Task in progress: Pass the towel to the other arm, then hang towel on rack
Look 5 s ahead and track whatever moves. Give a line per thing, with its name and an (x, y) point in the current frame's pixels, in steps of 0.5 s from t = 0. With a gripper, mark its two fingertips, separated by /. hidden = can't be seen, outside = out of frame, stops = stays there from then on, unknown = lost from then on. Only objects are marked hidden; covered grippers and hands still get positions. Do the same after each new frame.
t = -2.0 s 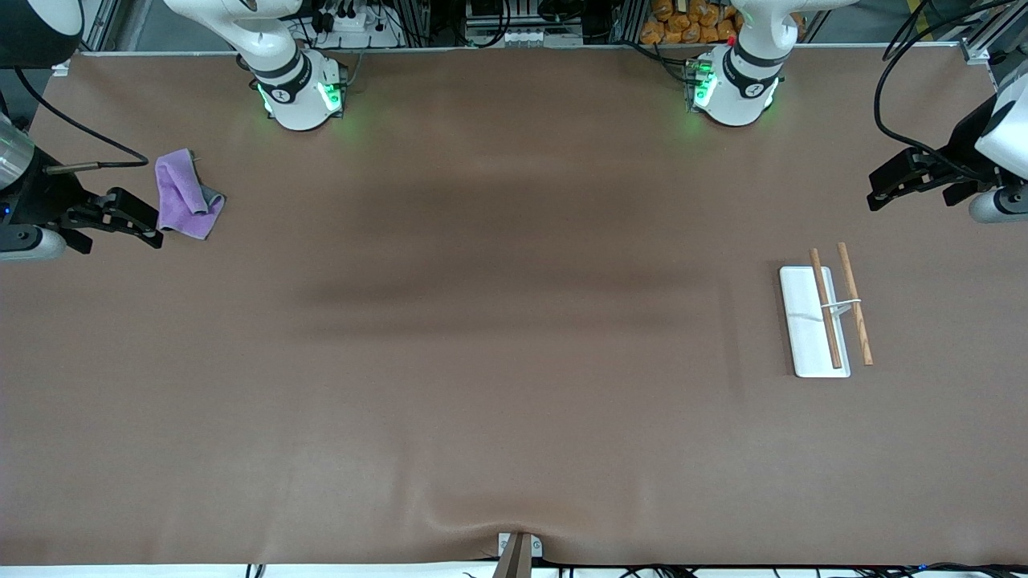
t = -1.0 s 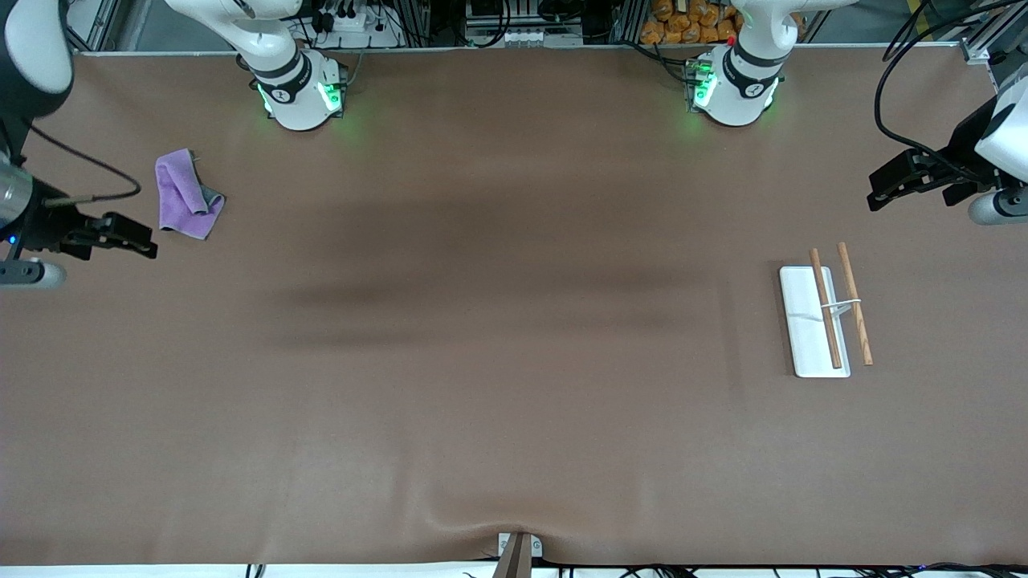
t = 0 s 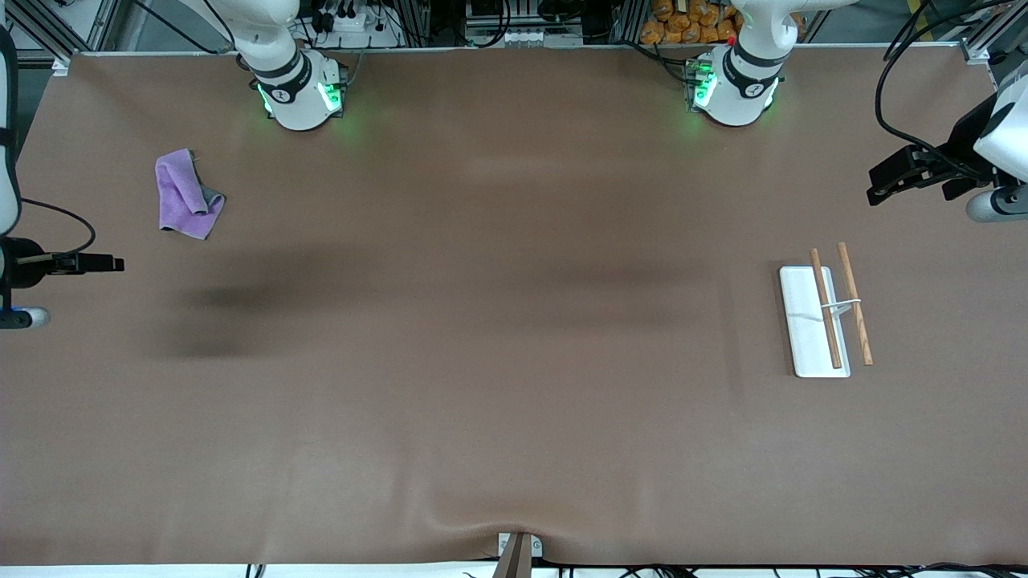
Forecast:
purple towel: (186, 196) (186, 196) (186, 196) (186, 196) (186, 196) (186, 196) (186, 196) (186, 196) (186, 196) (186, 209) (186, 229)
robot's right gripper: (73, 266)/(120, 265) (103, 268)/(146, 265) (128, 252)/(164, 246) (149, 227)/(175, 220) (164, 212)/(188, 204) (179, 209)/(200, 203) (182, 206)/(195, 202) (188, 206)/(200, 202) (196, 203)/(197, 203) (183, 204)/(184, 204) (155, 212)/(156, 212)

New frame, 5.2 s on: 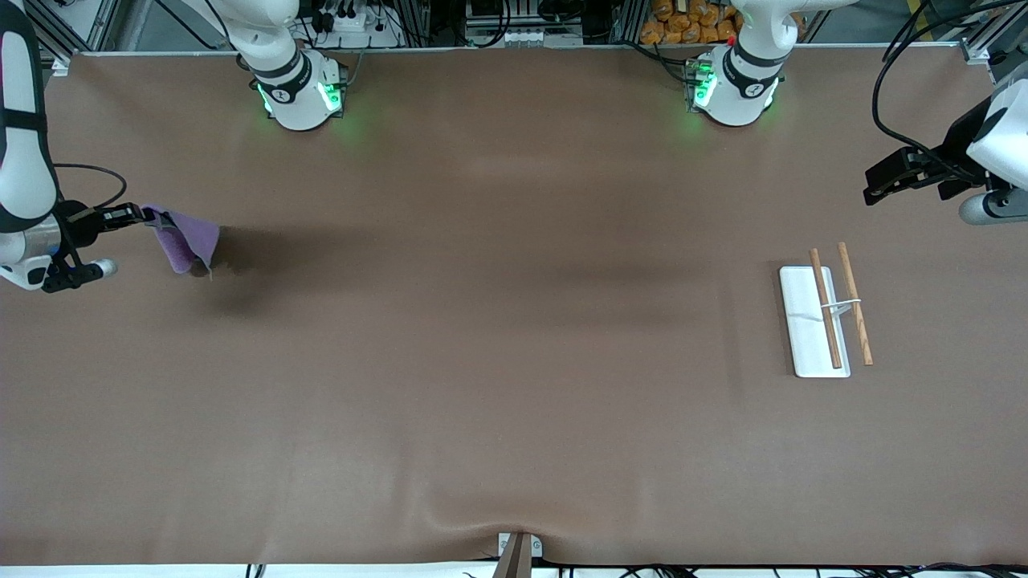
purple towel: (186, 239) (222, 244) (272, 245) (342, 240) (417, 245) (505, 271) (563, 300) (582, 317) (596, 324) stops
robot's left gripper: (869, 199)/(937, 194) (868, 200)/(936, 194) (866, 203)/(933, 197) (847, 236)/(910, 232) (823, 254)/(882, 252) (786, 278)/(837, 265) (735, 302)/(781, 282) (693, 329)/(735, 303) (669, 351)/(704, 321) (647, 369)/(675, 332) (645, 376)/(670, 337)
robot's right gripper: (150, 214)/(151, 213) (177, 214)/(177, 214) (237, 215)/(237, 215) (312, 204)/(313, 204) (397, 212)/(397, 212) (499, 240)/(499, 241) (573, 276)/(573, 277) (588, 288)/(588, 289) (602, 300)/(602, 301) stops

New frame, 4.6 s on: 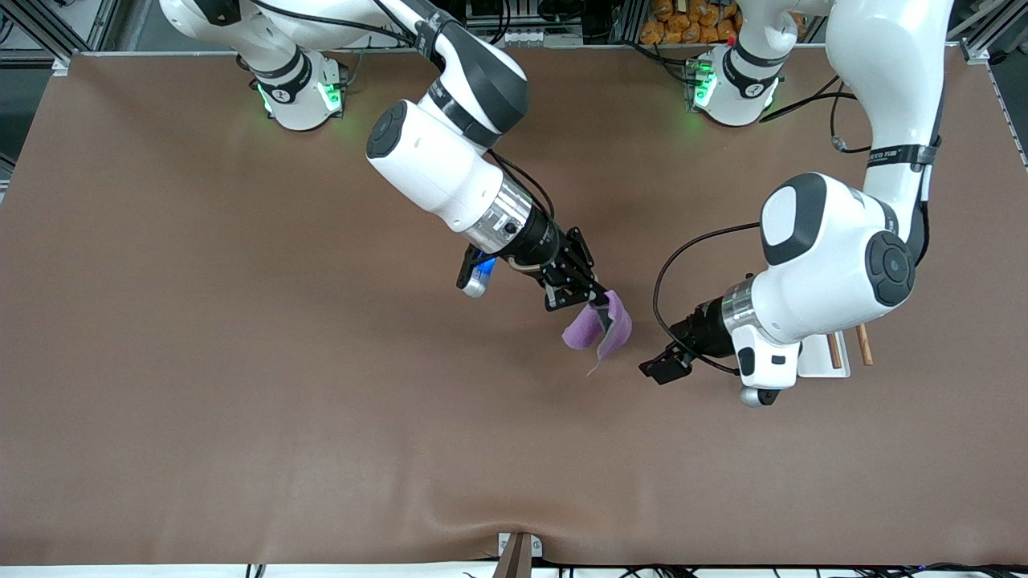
purple towel: (599, 326) (598, 326) (598, 326) (599, 323) (601, 315) (591, 310) stops
robot's left gripper: (645, 370)/(672, 333) (644, 377)/(670, 338) (626, 383)/(653, 346) (628, 386)/(654, 348) (628, 387)/(654, 350) (629, 391)/(654, 353) (613, 358)/(643, 325) (618, 342)/(643, 312) (614, 341)/(637, 313) (609, 342)/(630, 314) (602, 341)/(620, 314)
robot's right gripper: (605, 301)/(605, 302) (606, 301)/(605, 302) (607, 300)/(606, 301) (609, 298)/(609, 299) (613, 288)/(613, 289) (599, 276)/(600, 277) stops

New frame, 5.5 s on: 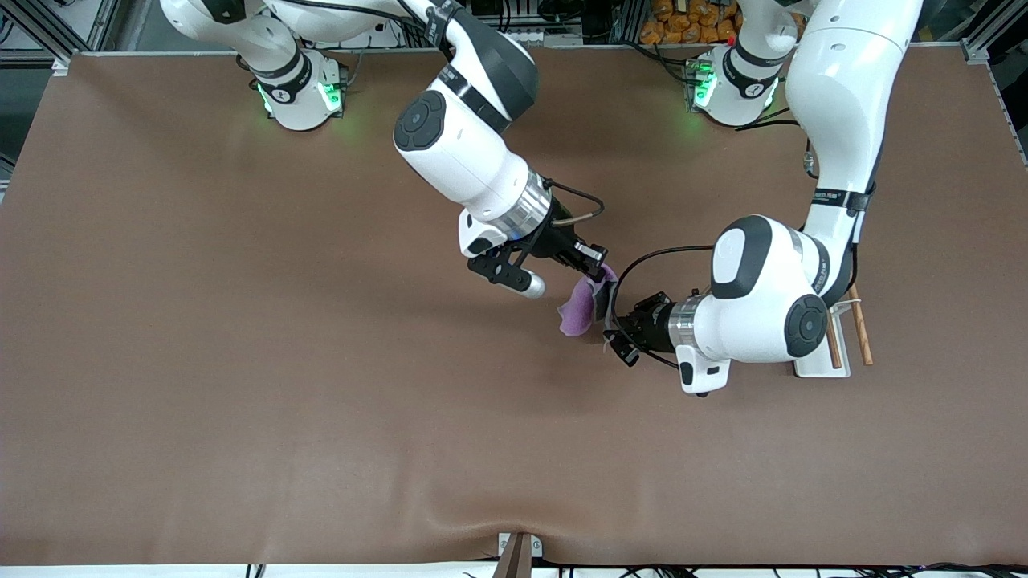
purple towel: (588, 303) (587, 303) (602, 308) (650, 324) (702, 316) (753, 308) (805, 299) (823, 300) (837, 301) (851, 302) (854, 301)
robot's left gripper: (606, 336)/(616, 321) (611, 330)/(612, 329) (621, 334)/(621, 333) (704, 322)/(705, 321) (764, 312)/(764, 311) (815, 286)/(815, 286) (859, 282)/(860, 281) (884, 280)/(885, 280) (910, 276)/(910, 276) (928, 273)/(928, 273) (930, 274)/(930, 274)
robot's right gripper: (600, 277)/(601, 277) (600, 277)/(601, 277) (600, 277)/(601, 277) (593, 274)/(604, 277) (573, 265)/(616, 279) (546, 260)/(591, 278) (525, 259)/(571, 278) (498, 256)/(544, 277) (450, 248)/(497, 270) (386, 232)/(437, 256) (352, 233)/(404, 258)

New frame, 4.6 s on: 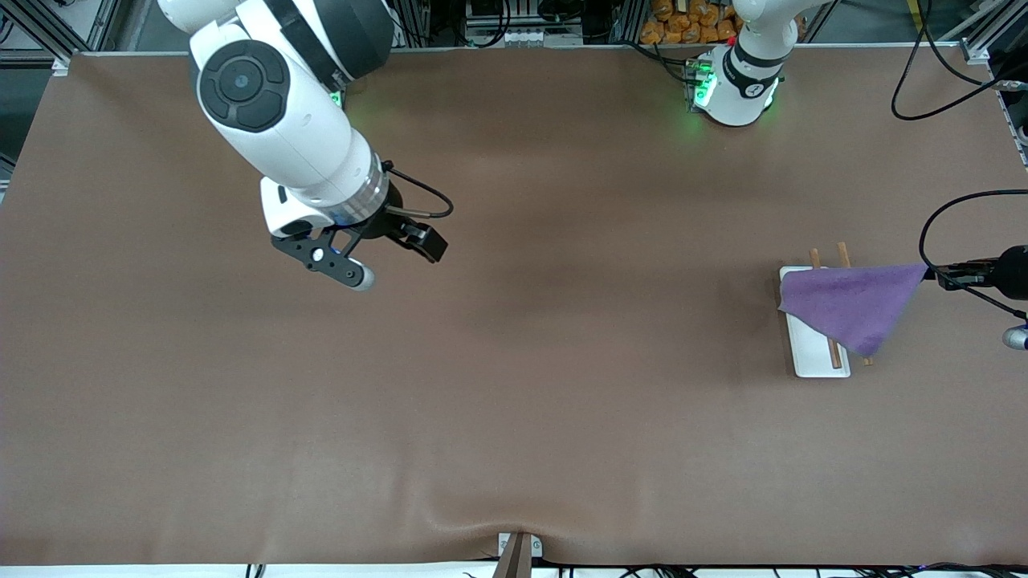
purple towel: (853, 302) (854, 301) (855, 300) (857, 300) (860, 300) (843, 302) (829, 303) stops
robot's left gripper: (928, 273)/(928, 273) (929, 275)/(930, 275) (931, 275)/(932, 275) (937, 277)/(938, 277) (945, 280)/(946, 280) (944, 285)/(946, 285) (943, 291)/(973, 290) (991, 285)/outside (980, 270)/outside (958, 249)/(1024, 250) (933, 244)/(1002, 248)
robot's right gripper: (382, 231)/(433, 256) (348, 232)/(400, 257) (287, 240)/(346, 256) (258, 247)/(319, 257) (206, 256)/(268, 259) (152, 269)/(210, 268) (121, 258)/(178, 257) (98, 260)/(154, 258) (70, 262)/(131, 258) (50, 248)/(114, 243) (77, 236)/(139, 236)

